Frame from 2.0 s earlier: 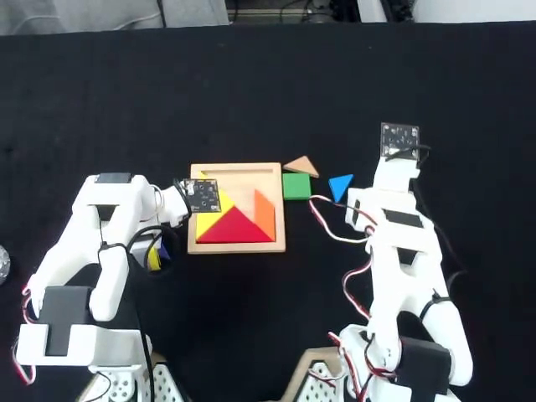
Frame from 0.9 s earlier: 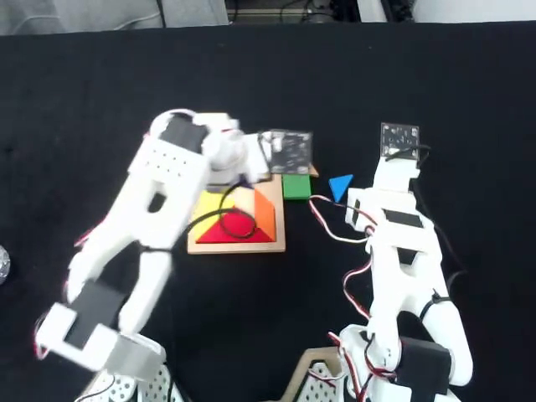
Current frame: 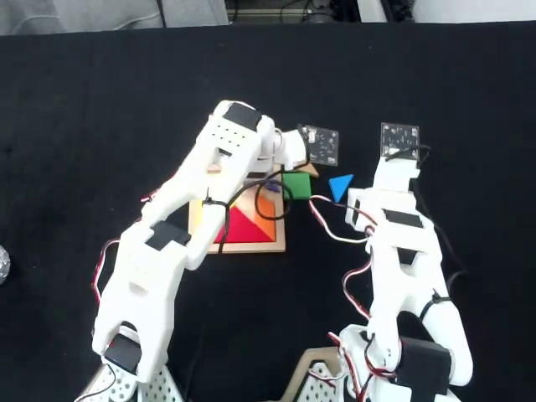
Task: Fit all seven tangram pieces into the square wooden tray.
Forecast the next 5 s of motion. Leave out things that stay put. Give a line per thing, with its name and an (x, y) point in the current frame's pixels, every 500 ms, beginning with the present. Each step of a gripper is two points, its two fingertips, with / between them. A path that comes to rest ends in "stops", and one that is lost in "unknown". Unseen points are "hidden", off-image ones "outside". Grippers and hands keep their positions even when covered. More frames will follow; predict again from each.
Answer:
orange parallelogram: (265, 215) (265, 215) (265, 215) (265, 215) (265, 215) (265, 215) (265, 215) (265, 214) (265, 214) (262, 222) (260, 226)
purple triangle: (260, 182) (250, 183) (250, 183) hidden hidden hidden hidden (262, 182) (262, 182) (261, 187) (260, 191)
left gripper: (255, 168)/(253, 192) (255, 164)/(257, 188) (245, 117)/(271, 128) (192, 158)/(213, 165) (139, 198)/(155, 201) (86, 239)/(98, 238) (86, 239)/(98, 238) (90, 238)/(101, 237) (157, 211)/(170, 215) (163, 217)/(175, 223) (169, 224)/(181, 232)
right gripper: (388, 203)/(377, 202) (388, 203)/(377, 202) (388, 203)/(377, 202) (342, 195)/(332, 196) (296, 186)/(286, 190) (250, 178)/(241, 183) (252, 179)/(244, 185) (265, 174)/(257, 179) (288, 157)/(278, 160) (284, 147)/(273, 151) (312, 134)/(301, 138)

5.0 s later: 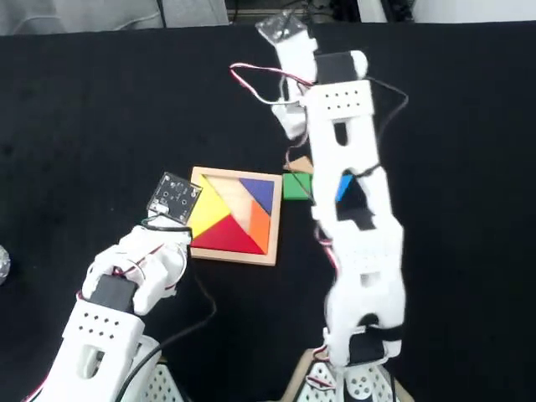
square wooden tray: (231, 215) (231, 215) (231, 215) (231, 215) (226, 215) (220, 217) stops
large yellow triangle: (206, 209) (206, 209) (206, 209) (205, 209) (198, 214) (193, 218) stops
orange parallelogram: (260, 226) (260, 226) (260, 226) (259, 227) (254, 221) (249, 220) stops
purple triangle: (260, 191) (260, 191) (260, 191) (260, 191) (249, 188) (240, 187) stops
left gripper: (169, 224)/(181, 232) (158, 229)/(171, 235) (137, 232)/(150, 235) (156, 239)/(168, 245) (161, 241)/(173, 248) stops
right gripper: (312, 134)/(301, 138) (361, 160)/(349, 165) (327, 167)/(316, 171) (308, 182)/(297, 187) (292, 183)/(281, 189) (337, 154)/(325, 158) (363, 183)/(349, 183) (360, 180)/(339, 178) (364, 181)/(343, 177) (363, 180)/(343, 179) (354, 174)/(337, 186)

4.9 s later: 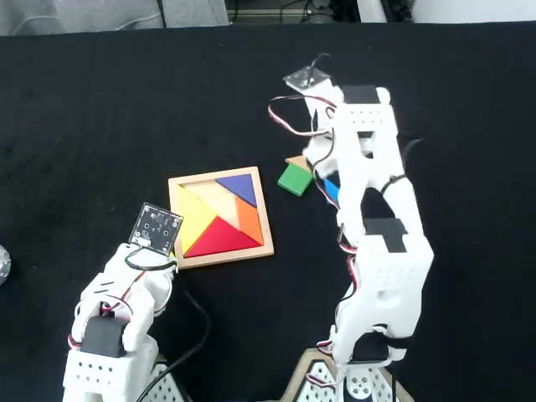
small blue triangle: (336, 189) hidden hidden hidden hidden hidden hidden hidden hidden hidden (198, 188)
left gripper: (162, 243)/(173, 250) (162, 243)/(173, 250) (162, 243)/(173, 250) (162, 243)/(173, 250) (168, 243)/(181, 250) (155, 241)/(168, 246) (150, 240)/(163, 245) stops
right gripper: (353, 173)/(338, 183) (355, 182)/(337, 199) (352, 184)/(336, 199) (352, 182)/(338, 196) (306, 178)/(293, 194) (236, 176)/(229, 193) (209, 177)/(205, 195) (204, 178)/(201, 195) (210, 178)/(205, 195) (217, 178)/(211, 195) (224, 178)/(216, 195)

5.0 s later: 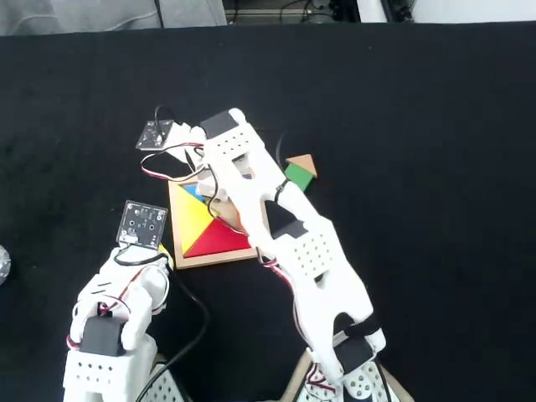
right gripper: (224, 178)/(216, 195) (225, 171)/(218, 188) (265, 167)/(252, 184) (299, 167)/(280, 186) (312, 168)/(288, 189) (311, 169)/(288, 191) (311, 169)/(287, 192) (305, 173)/(283, 194) (301, 175)/(280, 196) (262, 171)/(242, 192) (236, 177)/(216, 197)

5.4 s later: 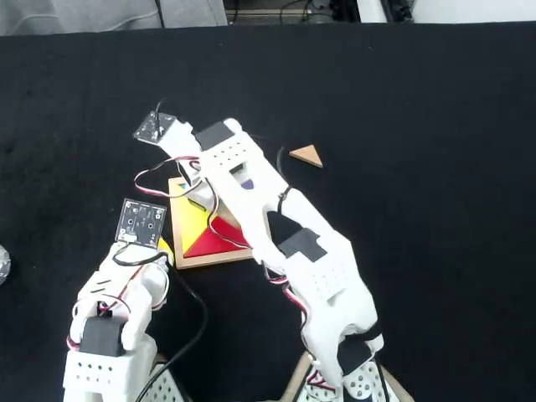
green square: (210, 197) (212, 198) (214, 199) hidden hidden hidden (218, 197) (221, 196) stops
right gripper: (220, 183)/(201, 203) (222, 183)/(201, 204) (223, 183)/(201, 205) (225, 187)/(207, 206) (227, 191)/(213, 206) (231, 192)/(219, 205) (236, 189)/(225, 202) (243, 186)/(232, 198) (269, 172)/(257, 183) (329, 148)/(313, 154) (306, 150)/(290, 160)

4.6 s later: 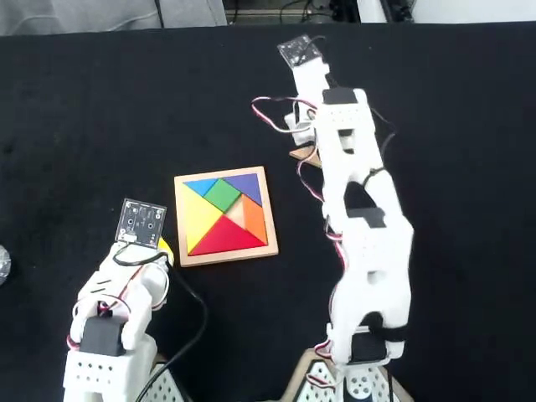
small tan triangle: (308, 155) hidden hidden (307, 158) (307, 158) (307, 158) (298, 180) (310, 200) stops
right gripper: (324, 142)/(307, 148) (301, 152)/(286, 162) (341, 154)/(326, 162) (350, 156)/(334, 163) (339, 145)/(324, 150) (333, 146)/(318, 150) (305, 159)/(291, 170) (347, 168)/(327, 177) (333, 181)/(311, 191) (322, 192)/(297, 202) (319, 193)/(298, 201)

